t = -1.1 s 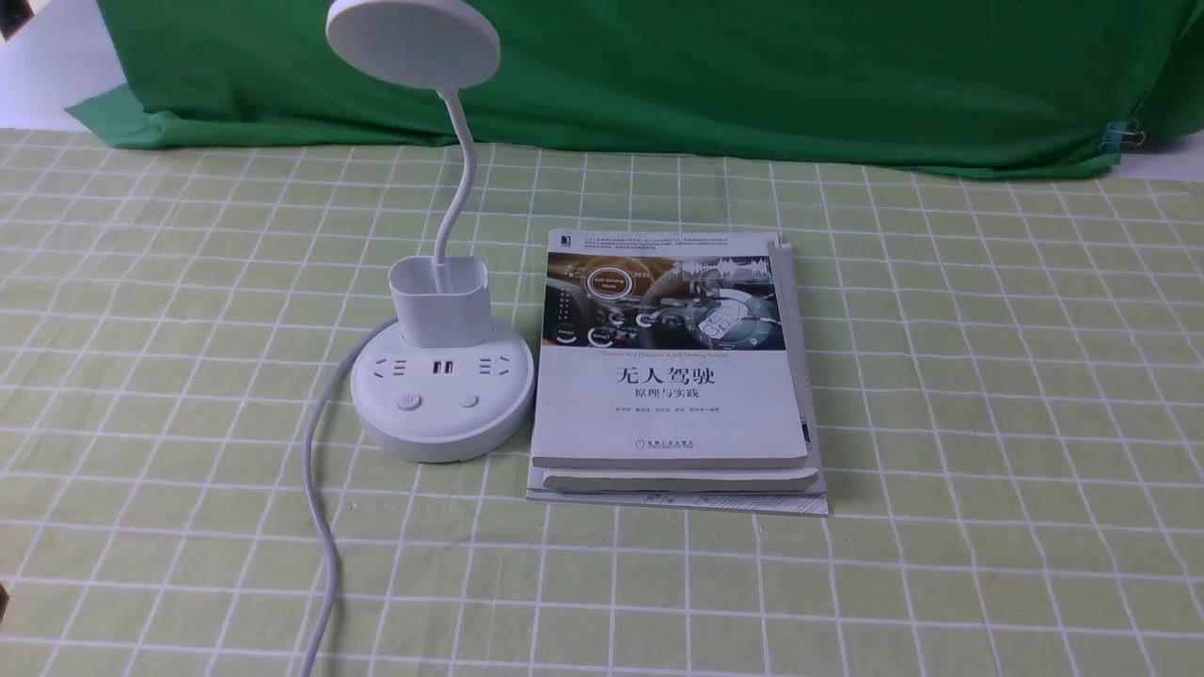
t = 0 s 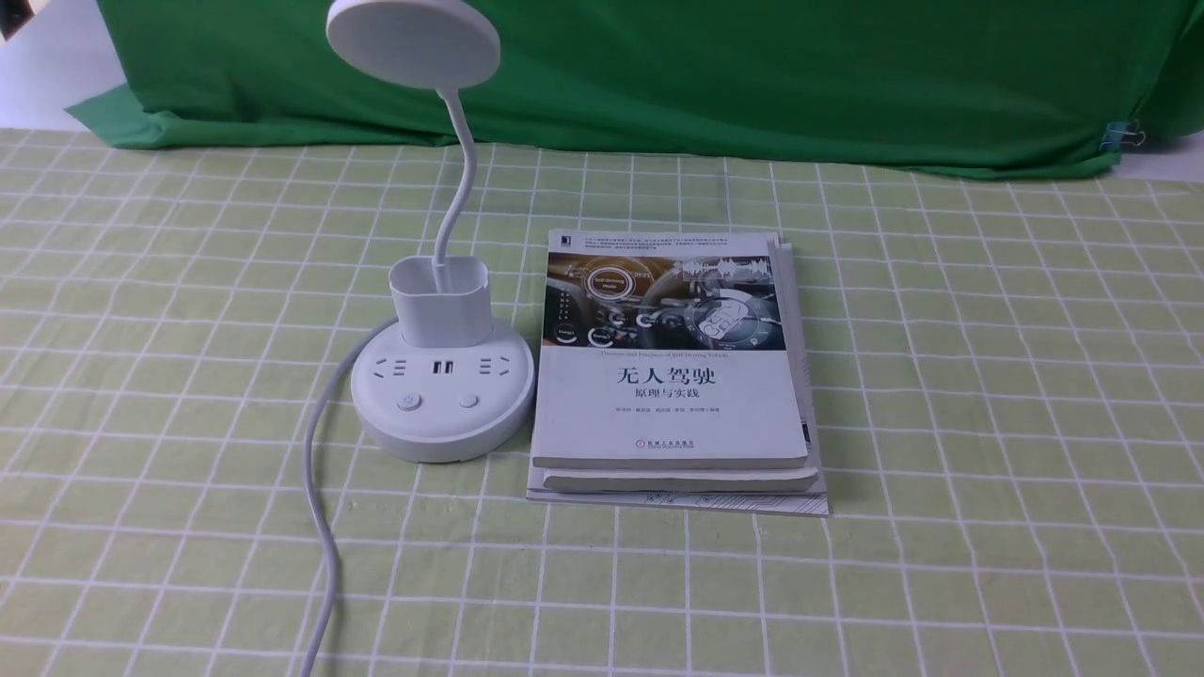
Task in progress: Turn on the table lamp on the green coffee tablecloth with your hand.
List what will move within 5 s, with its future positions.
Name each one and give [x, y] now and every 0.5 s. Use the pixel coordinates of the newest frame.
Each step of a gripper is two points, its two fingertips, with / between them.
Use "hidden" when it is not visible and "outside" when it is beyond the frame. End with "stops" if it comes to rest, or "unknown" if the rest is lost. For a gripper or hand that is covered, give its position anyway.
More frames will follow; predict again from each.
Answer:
robot's left gripper: outside outside outside outside [445, 336]/[448, 337] [468, 340]/[479, 344] [474, 370]/[476, 371] [472, 384]/[474, 385] [475, 396]/[476, 397] [454, 320]/[456, 321] [225, 462]/[228, 463]

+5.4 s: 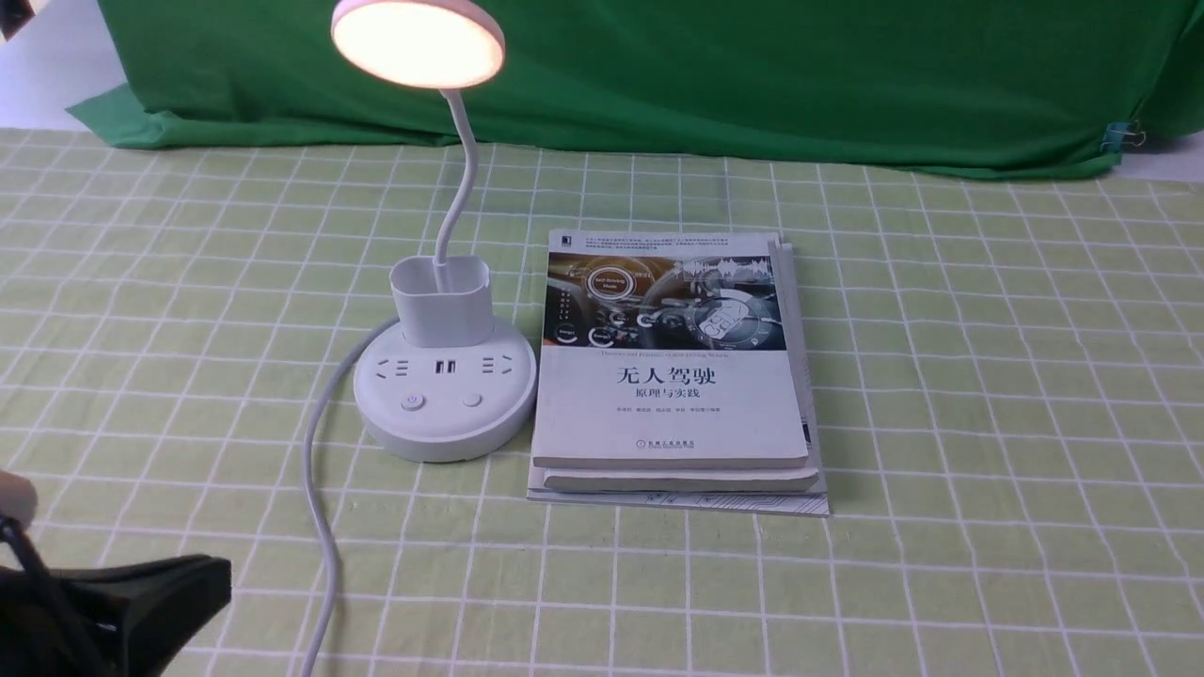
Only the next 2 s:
robot's left gripper: [214, 585]/[217, 586] [172, 432]/[176, 434] [69, 389]/[74, 391] [48, 639]/[53, 640] [51, 638]/[55, 639]

